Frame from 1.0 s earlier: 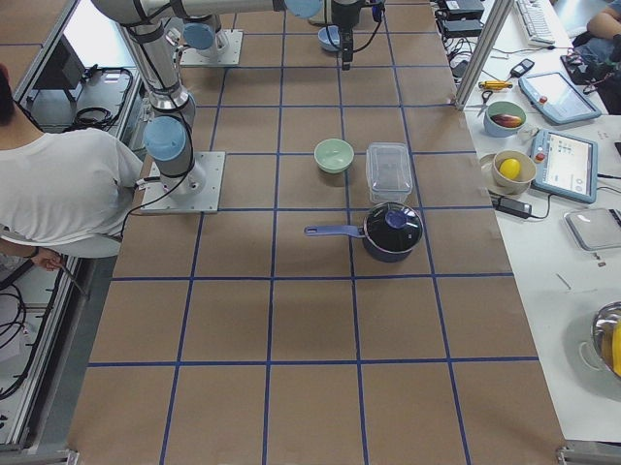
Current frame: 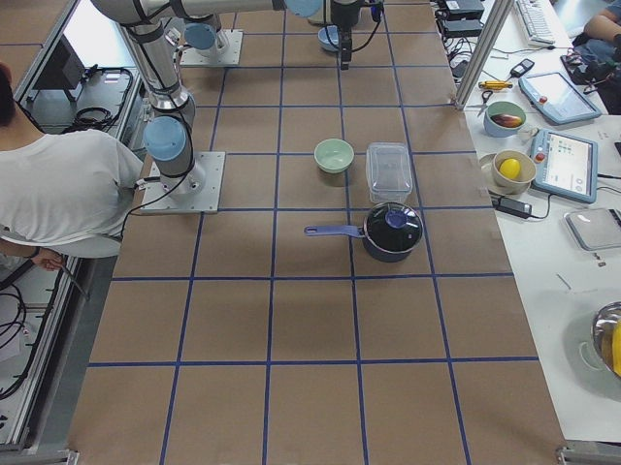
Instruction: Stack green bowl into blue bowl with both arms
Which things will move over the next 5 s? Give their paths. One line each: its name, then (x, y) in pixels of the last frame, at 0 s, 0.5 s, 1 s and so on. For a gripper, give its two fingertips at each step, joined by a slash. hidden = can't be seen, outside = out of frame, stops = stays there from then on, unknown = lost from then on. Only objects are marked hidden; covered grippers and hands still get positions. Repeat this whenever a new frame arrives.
blue bowl: (332, 39) (332, 39) (332, 39) (334, 46) (337, 58) (340, 70) (342, 85) (343, 94) (345, 98) (345, 99) hidden
right gripper: (344, 70)/(344, 64) (344, 70)/(344, 64) (344, 71)/(344, 65) (344, 73)/(344, 68) (344, 77)/(344, 72) (343, 82)/(345, 76) (345, 97)/(347, 91) (351, 102)/(351, 95) (358, 96)/(357, 90) (349, 118)/(351, 113) (341, 139)/(345, 133)
left gripper: outside outside (331, 55)/(332, 48) (335, 59)/(335, 53) (341, 66)/(340, 61) (346, 72)/(344, 68) (348, 88)/(346, 84) (349, 90)/(347, 86) (349, 82)/(347, 77) outside outside

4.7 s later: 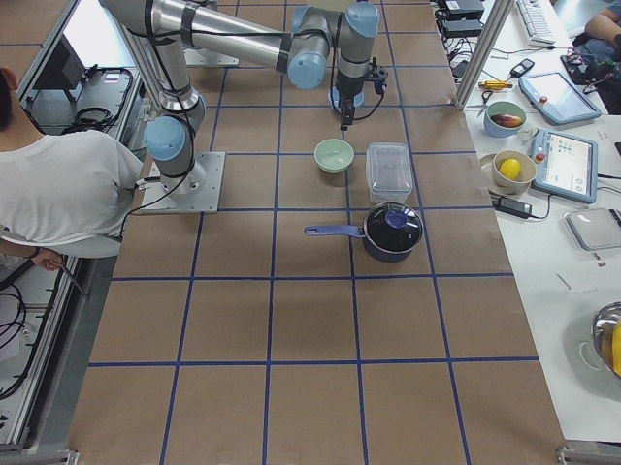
green bowl: (334, 155) (333, 155) (332, 156) (332, 154) (344, 119) (348, 103) (347, 100) stops
right gripper: (343, 130)/(347, 124) (340, 144)/(343, 139) (336, 158)/(338, 153) (333, 169)/(335, 164) (344, 134)/(346, 130) (347, 116)/(349, 112) (345, 109)/(348, 105) (344, 102)/(347, 98) (345, 94)/(348, 89) (346, 86)/(349, 80) (346, 81)/(349, 75)

